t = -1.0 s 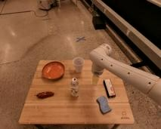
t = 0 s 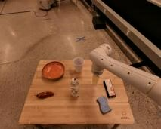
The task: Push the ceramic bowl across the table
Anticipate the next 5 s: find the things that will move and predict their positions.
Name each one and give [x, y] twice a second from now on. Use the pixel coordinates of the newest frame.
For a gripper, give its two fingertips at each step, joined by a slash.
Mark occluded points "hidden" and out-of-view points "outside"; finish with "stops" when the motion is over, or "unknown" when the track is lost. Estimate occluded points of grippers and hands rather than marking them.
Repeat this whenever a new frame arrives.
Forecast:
robot's right gripper: [96, 71]/[94, 86] [96, 71]/[94, 86] [90, 67]/[89, 82] [80, 61]/[80, 76] [68, 58]/[69, 74] [61, 62]/[63, 77] [61, 62]/[63, 77] [58, 61]/[60, 76] [55, 62]/[57, 75] [52, 62]/[55, 75] [49, 67]/[52, 80]

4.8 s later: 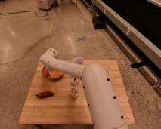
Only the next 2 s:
orange ceramic bowl: [53, 71] [53, 73] [52, 78] [51, 82] [50, 86]
dark red dried pepper: [45, 95] [45, 95] [45, 95] [45, 97] [44, 98]
robot's right gripper: [50, 65]/[53, 78] [49, 69]/[53, 82] [47, 74]/[51, 87] [45, 80]/[50, 93] [45, 83]/[50, 95]

